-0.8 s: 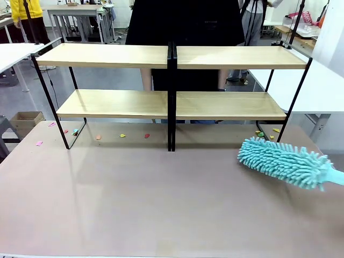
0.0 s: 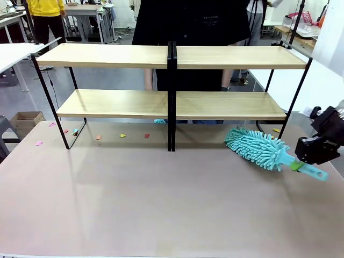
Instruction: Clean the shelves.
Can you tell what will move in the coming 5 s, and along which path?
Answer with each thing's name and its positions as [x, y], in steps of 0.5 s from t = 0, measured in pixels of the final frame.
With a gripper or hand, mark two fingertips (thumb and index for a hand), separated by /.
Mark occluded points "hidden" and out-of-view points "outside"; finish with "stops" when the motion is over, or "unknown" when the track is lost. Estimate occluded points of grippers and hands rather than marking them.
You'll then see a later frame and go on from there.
turquoise microfiber duster: [268, 152] [263, 146] [275, 141] [277, 138] [278, 137] [275, 149] [302, 167] [322, 176] [322, 173] stops
turquoise microfiber duster: [159, 114] [153, 100] [152, 86] [152, 111] [130, 116] [109, 117] [93, 117] [82, 115] [90, 112] [102, 115] [99, 112]
red paper scrap: [147, 136] [147, 136] [147, 136] [145, 137] hidden [82, 137] hidden hidden [59, 133] stops
yellow paper scrap: [123, 135] [123, 135] [123, 135] [123, 135] hidden hidden hidden hidden [83, 131] [83, 131] hidden
orange paper scrap: [98, 137] [98, 137] [98, 137] [98, 137] [98, 137] hidden hidden hidden [78, 135] [78, 135] hidden
hand on the left: [153, 104]/[150, 109] [147, 72]/[145, 81] [146, 55]/[142, 61] [152, 82]/[147, 85] [143, 89]/[136, 90] [130, 89]/[122, 90] [123, 90]/[114, 91] [118, 90]/[109, 90] [122, 89]/[113, 90] [125, 89]/[118, 90] [123, 89]/[115, 89]
hand on the right: [218, 106]/[218, 114] [217, 98]/[216, 106] [224, 98]/[223, 106] [222, 98]/[220, 105] [221, 98]/[220, 105] [221, 98]/[220, 105] [220, 98]/[219, 105] [219, 97]/[217, 105] stops
robot's right gripper: [296, 169]/[293, 168] [285, 165]/[282, 164] [295, 158]/[292, 158] [293, 151]/[290, 151] [294, 150]/[290, 150] [292, 165]/[289, 164] outside outside outside stops

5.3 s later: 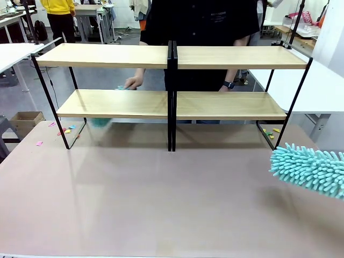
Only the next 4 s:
turquoise microfiber duster: [322, 173] [322, 173] [314, 171] [297, 176] [279, 188] [270, 196] [268, 197] stops
turquoise microfiber duster: [109, 105] [150, 111] hidden hidden hidden [160, 113] [163, 113] [169, 113] [176, 113]
hand on the left: [131, 88]/[124, 88] [151, 96]/[147, 100] [153, 111]/[153, 118] [152, 116]/[151, 123] [152, 116]/[152, 123] [155, 110]/[154, 117] [160, 106]/[158, 112] [166, 105]/[163, 110] [171, 103]/[169, 108]
hand on the right: [217, 98]/[215, 105] [216, 101]/[215, 108] [215, 109]/[215, 116] [216, 115]/[217, 122] [216, 113]/[217, 120] [216, 106]/[216, 114] [219, 103]/[219, 111] [225, 105]/[225, 112] [231, 106]/[231, 113]
robot's left gripper: outside outside [3, 76]/outside outside outside outside stops
robot's right gripper: outside outside outside outside outside [337, 198]/[333, 189] outside outside outside

